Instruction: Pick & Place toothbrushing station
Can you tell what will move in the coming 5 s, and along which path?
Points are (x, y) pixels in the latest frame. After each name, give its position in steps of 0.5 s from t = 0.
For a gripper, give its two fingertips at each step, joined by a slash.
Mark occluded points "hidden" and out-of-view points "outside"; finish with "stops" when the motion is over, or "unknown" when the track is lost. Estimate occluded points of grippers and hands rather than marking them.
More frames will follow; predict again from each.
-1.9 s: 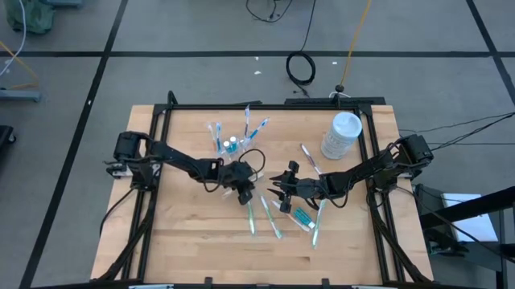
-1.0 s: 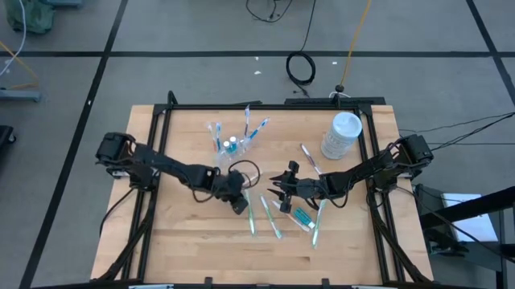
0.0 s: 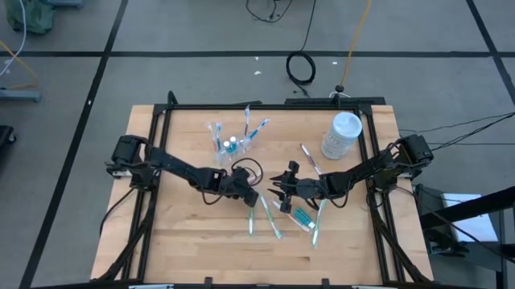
green and white toothbrush: (251, 215) (248, 212) (245, 201) (228, 161) (215, 138) (213, 141) (210, 142) stops
robot's left gripper: (249, 189)/(256, 193) (252, 190)/(254, 191) (256, 178)/(256, 178) (234, 144)/(234, 144) (215, 122)/(215, 122) (213, 132)/(213, 132) (208, 137)/(210, 138) (216, 141)/(217, 141) (204, 133)/(211, 137) (204, 143)/(210, 146) (206, 133)/(211, 136)

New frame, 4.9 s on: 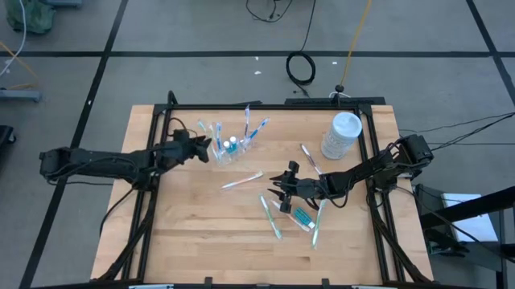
robot's left gripper: (206, 136)/(212, 139) (205, 132)/(211, 134) (210, 134)/(210, 134) (210, 144)/(210, 144) (210, 146)/(213, 149) (208, 158)/(212, 162) (215, 166)/(217, 171) stops
robot's right gripper: (267, 188)/(269, 179) (267, 188)/(269, 179) (267, 184)/(269, 175) (267, 184)/(269, 175) (267, 184)/(269, 175) (266, 183)/(269, 176) (260, 179)/(264, 173) (260, 174)/(266, 169) (261, 170)/(266, 166) (257, 173)/(262, 169) (255, 177)/(259, 173)

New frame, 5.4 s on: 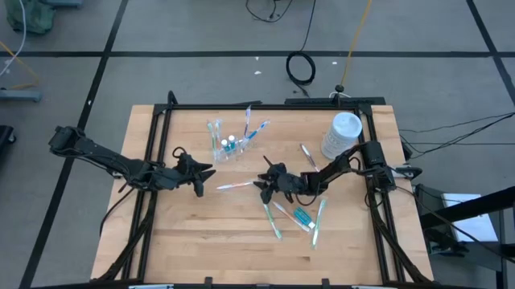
orange and white toothbrush: (238, 185) (231, 186) (241, 164) (251, 142) (254, 128) (248, 128) (249, 128) (250, 130) (247, 135) stops
robot's right gripper: (254, 183)/(258, 178) (252, 184)/(252, 183) (259, 170)/(259, 170) (259, 124)/(259, 124) (257, 110)/(257, 110) (249, 123)/(249, 123) (253, 114)/(253, 114) (255, 118)/(255, 118) (249, 127)/(249, 127) (248, 131)/(247, 127) (265, 137)/(266, 129)

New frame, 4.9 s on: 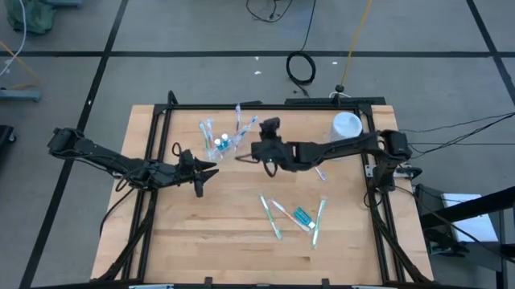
green and white toothbrush: (270, 217) (270, 217) (270, 217) (270, 217) (269, 213) (267, 208) (265, 202) (242, 169) (216, 141) (210, 136) (209, 139)
robot's left gripper: (217, 164)/(219, 170) (220, 174)/(220, 179) (238, 191)/(237, 199) (269, 214)/(266, 222) (276, 222)/(270, 234) (273, 225)/(271, 229) (269, 216)/(269, 216) (243, 166)/(243, 166) (213, 134)/(213, 134) (208, 131)/(208, 131) (206, 140)/(206, 141)
robot's right gripper: (260, 132)/(261, 124) (276, 179)/(278, 169) (282, 195)/(282, 185) (291, 185)/(290, 175) (296, 188)/(294, 179) stops

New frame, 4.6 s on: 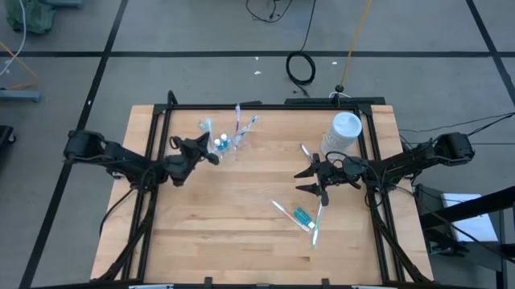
purple and white toothbrush: (313, 162) (313, 162) (313, 162) (313, 162) (313, 162) (313, 162) (313, 162) (313, 162) (313, 162) (306, 164) (295, 167)
robot's left gripper: (209, 133)/(209, 133) (204, 142)/(205, 142) (207, 146)/(208, 147) (203, 141)/(209, 144) (205, 143)/(212, 148) (210, 149)/(214, 154) (212, 153)/(216, 157) stops
robot's right gripper: (295, 186)/(294, 177) (295, 187)/(294, 178) (294, 182)/(294, 173) (294, 181)/(294, 173) (294, 166)/(297, 160) (279, 211)/(278, 202) (302, 198)/(306, 190) (321, 178)/(327, 173) (317, 173)/(324, 169) (318, 174)/(324, 171) (306, 178)/(307, 177)

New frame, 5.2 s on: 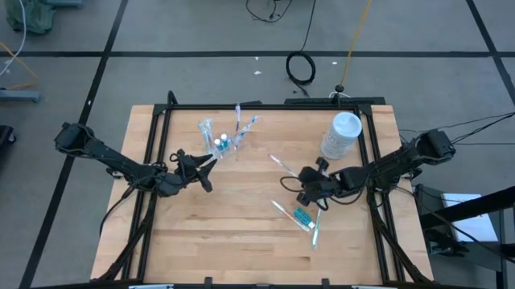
purple and white toothbrush: (287, 169) (269, 183) (249, 195) (239, 197) (241, 197) (242, 195) (241, 192) (240, 189) (240, 186) (243, 175) (242, 147)
robot's left gripper: (213, 155)/(217, 160) (213, 155)/(217, 159) (226, 174)/(227, 180) (236, 191)/(237, 196) (248, 192)/(248, 198) (251, 189)/(251, 194) (249, 184)/(249, 189) (249, 183)/(249, 186) (249, 182)/(250, 182) (249, 175)/(250, 175) (252, 132)/(252, 132)
robot's right gripper: (296, 177)/(297, 176) (278, 179)/(278, 177) (266, 189)/(266, 188) (253, 190)/(252, 190) (253, 190)/(252, 190) (254, 189)/(253, 189) (254, 186)/(254, 186) (252, 183)/(251, 183) (253, 182)/(252, 181) (257, 184)/(255, 182) (261, 172)/(262, 167)

